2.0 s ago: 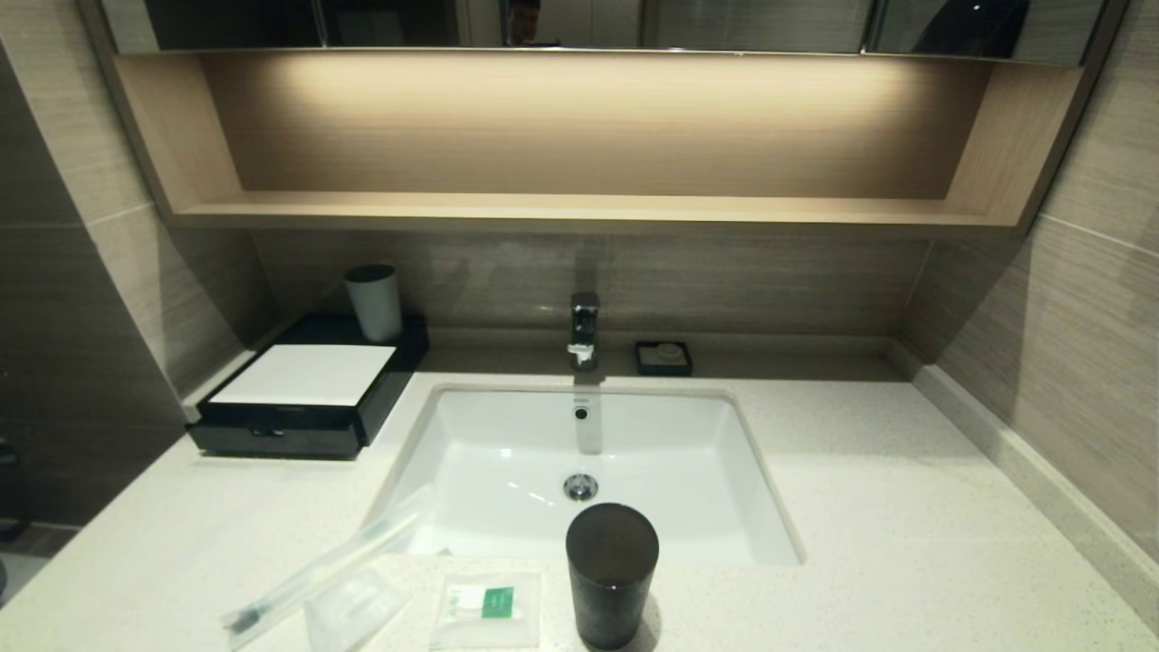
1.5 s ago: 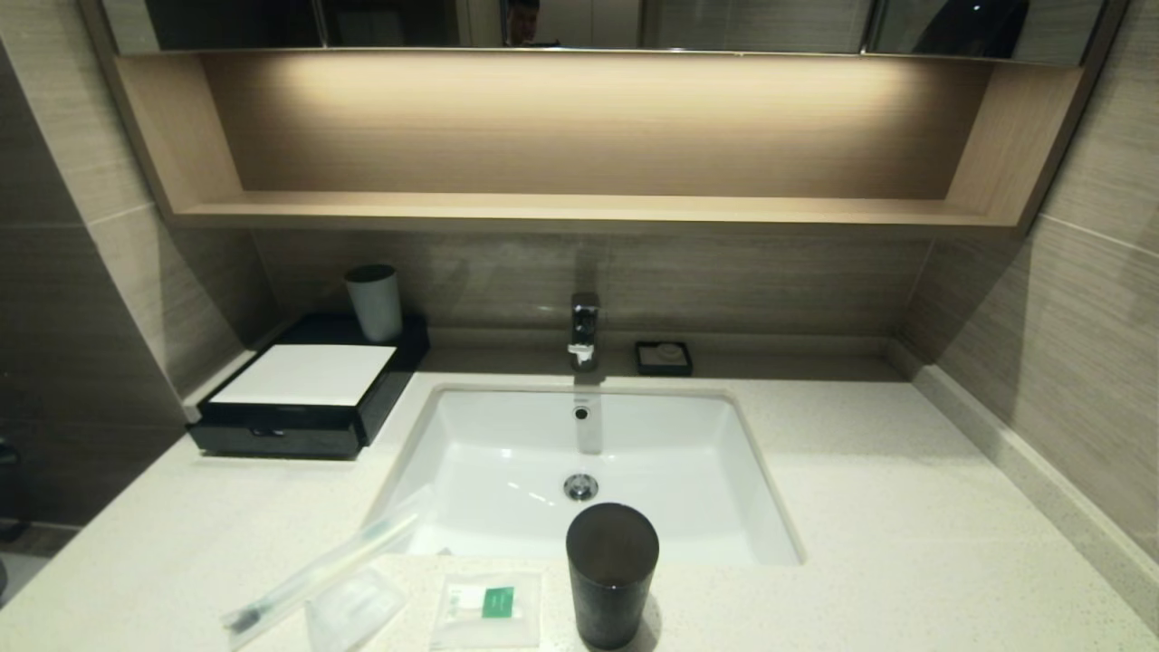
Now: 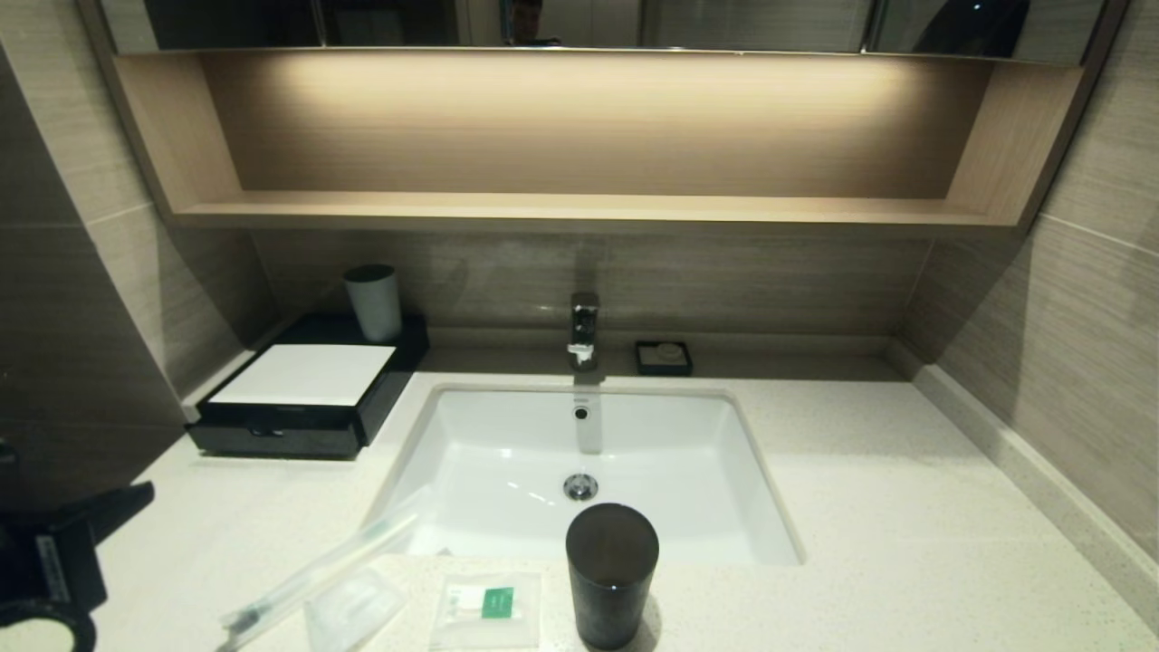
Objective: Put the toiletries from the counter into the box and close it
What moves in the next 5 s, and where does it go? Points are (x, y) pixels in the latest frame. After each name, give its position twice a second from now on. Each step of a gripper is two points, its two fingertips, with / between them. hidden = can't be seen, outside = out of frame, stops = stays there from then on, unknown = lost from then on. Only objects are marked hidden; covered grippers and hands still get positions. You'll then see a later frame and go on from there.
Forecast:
robot's left gripper: (148, 491)/(151, 491) (185, 479)/(188, 478) (211, 459)/(214, 459) (238, 443)/(240, 443) (250, 435)/(252, 435) (256, 424)/(258, 424) stops

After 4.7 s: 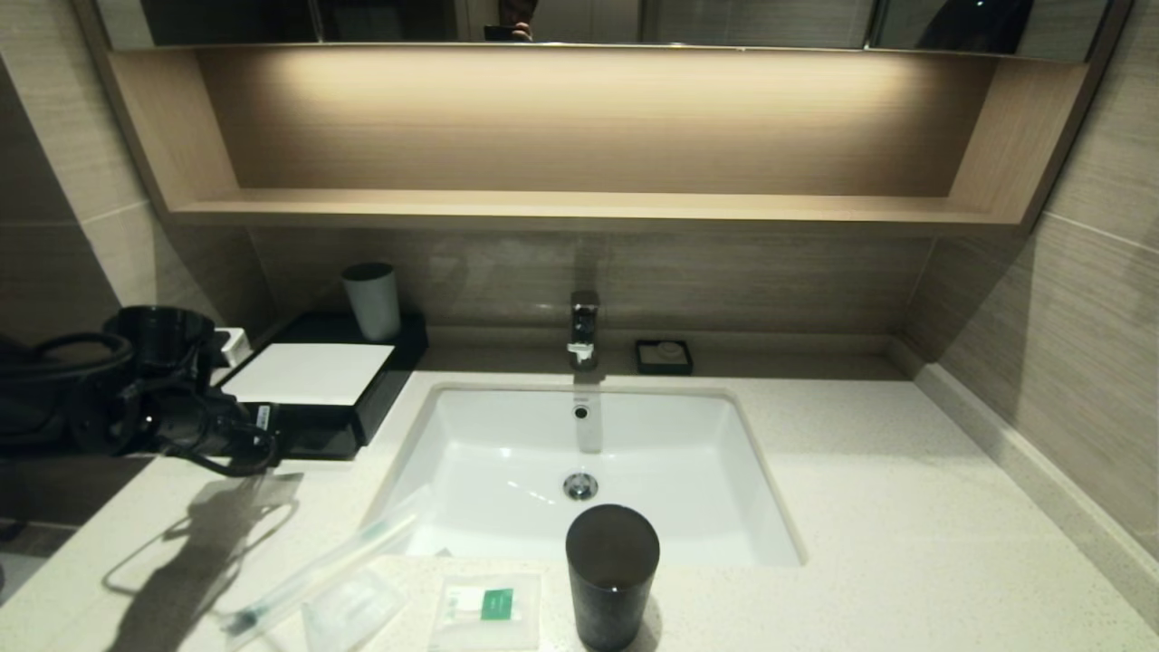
black box drawer: (304, 395) (304, 395) (304, 395) (304, 395) (304, 395) (304, 395) (303, 397) (299, 402) (295, 408) (290, 414) (285, 419)
robot's left gripper: (256, 432)/(259, 432) (259, 432)/(261, 432) (261, 434)/(263, 434) (264, 433)/(266, 433) (268, 430)/(270, 430) (269, 431)/(271, 431) (271, 435)/(273, 435) (267, 445)/(269, 445) (266, 452)/(268, 452) (262, 458)/(264, 458) (257, 461)/(259, 461)

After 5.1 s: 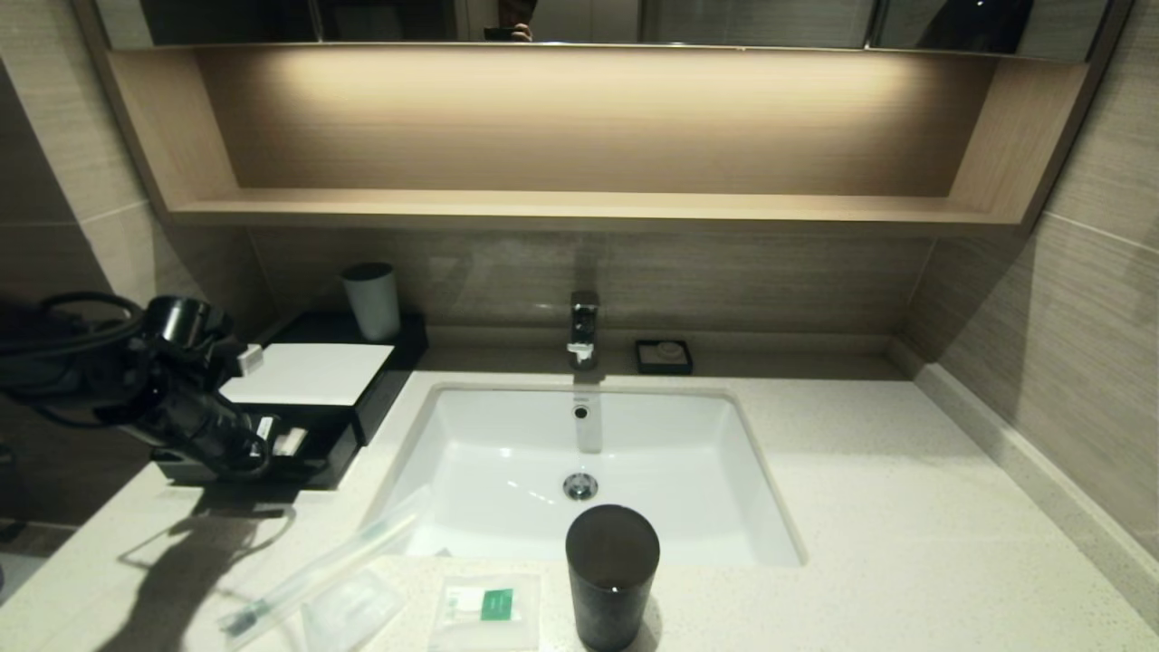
black box drawer: (284, 420) (278, 429) (271, 436) (266, 443) stops
robot's left gripper: (256, 462)/(258, 462) (249, 471)/(252, 471) (243, 480)/(245, 480) (236, 491)/(239, 492) (225, 499)/(227, 500) (218, 493)/(220, 493) (215, 472)/(217, 472) (186, 497)/(188, 499) (168, 581)/(170, 583) (167, 622)/(167, 625) (182, 646)/(182, 649)

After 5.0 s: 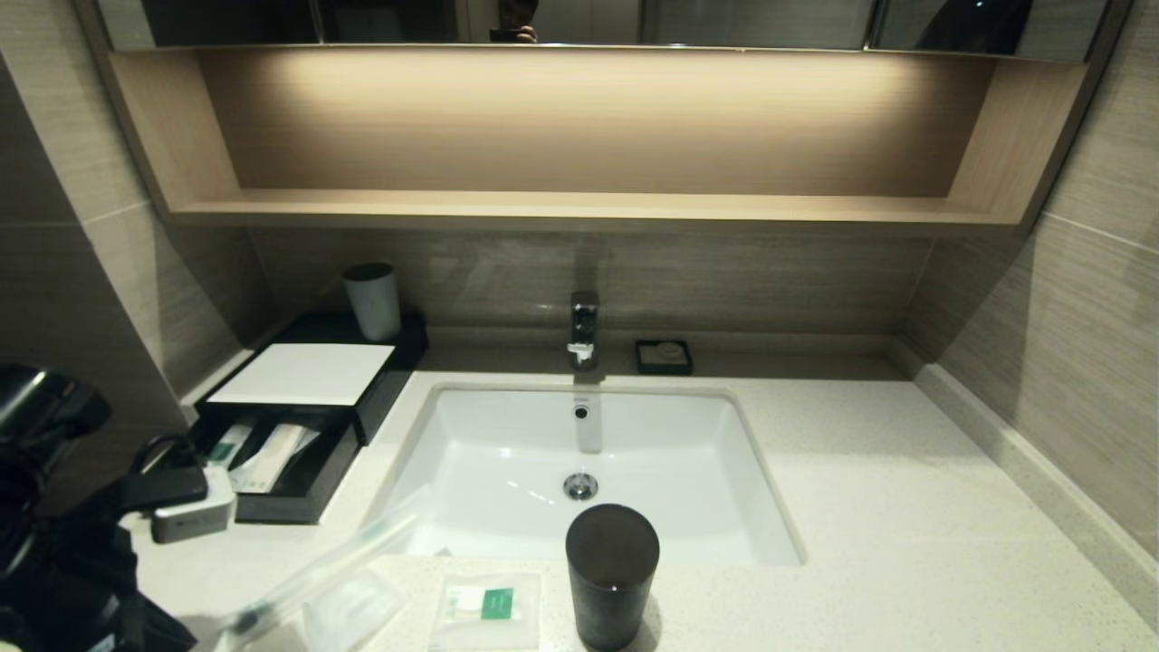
robot's left gripper: (182, 646)/(182, 649) (186, 618)/outside (208, 590)/outside (221, 585)/outside (224, 583)/outside (229, 580)/outside (237, 583)/outside (237, 586)/outside (236, 590)/outside (240, 607)/outside (245, 627)/(246, 634)

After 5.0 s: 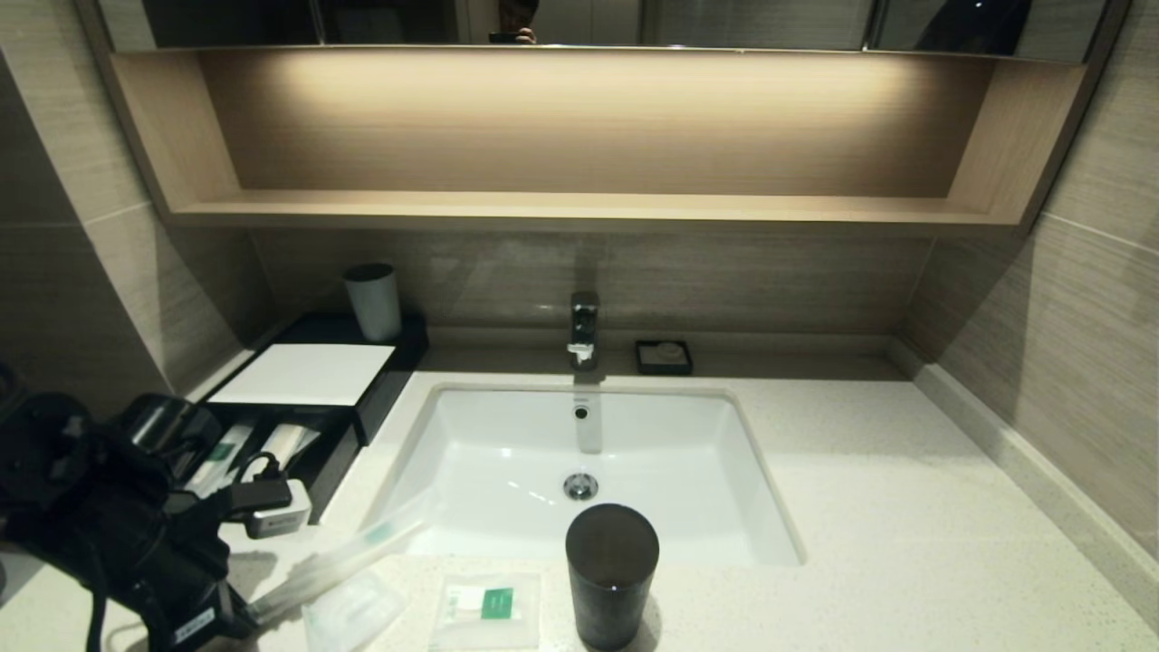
toothbrush in long translucent packet: (333, 567) (335, 550) (336, 531) (321, 485) (264, 449) (186, 439) (127, 452) (124, 470) (119, 482) (129, 484) (146, 479)
robot's left gripper: (245, 627)/(246, 634) (245, 626)/(246, 633) (248, 593)/(251, 600) (237, 560)/(241, 566) (202, 526)/(210, 527) (130, 514)/(141, 513) (52, 524)/(65, 523) (49, 534)/(61, 534) (37, 536)/(48, 536) (55, 537)/(66, 537) (72, 525)/(82, 525)

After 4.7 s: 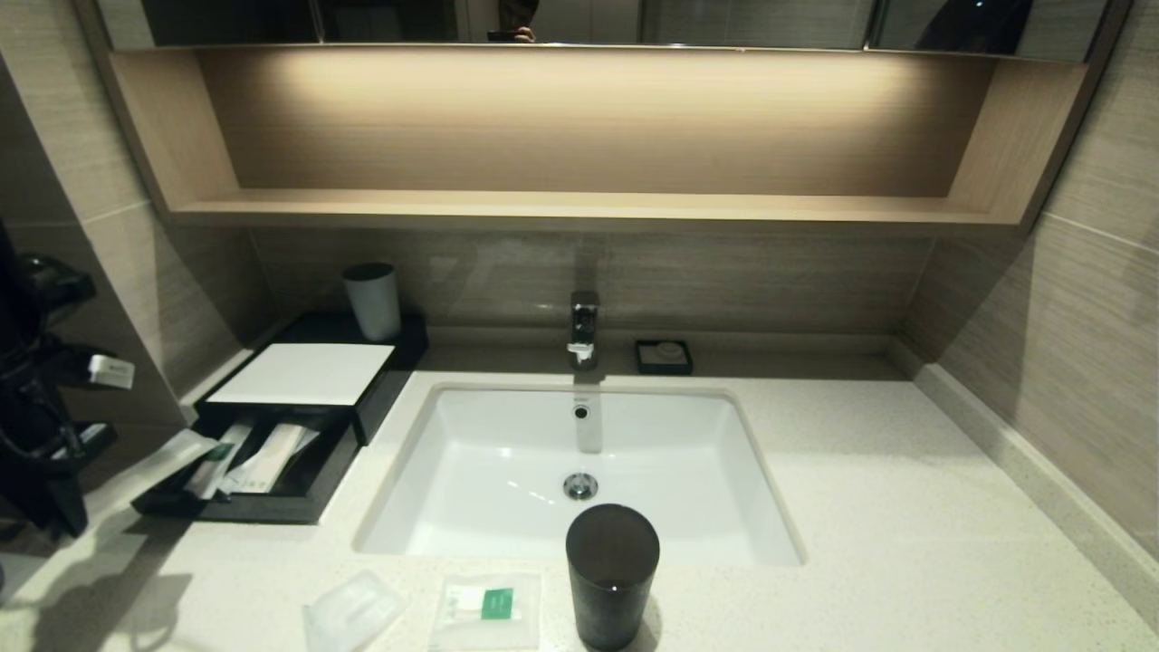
toothbrush in long translucent packet: (134, 484) (153, 476) (172, 469) (189, 461) (198, 459) (204, 455) (210, 450) (219, 443) (224, 440) (228, 436) (232, 433)
robot's left gripper: (61, 535)/(71, 535) (81, 522)/(91, 522) (109, 515)/(118, 515) (133, 502)/(142, 502) (151, 498)/(159, 498) (167, 486)/(175, 486) (176, 479)/(184, 479) (188, 475)/(195, 475) (195, 471)/(202, 471) (202, 465)/(209, 465) (204, 464)/(211, 464)

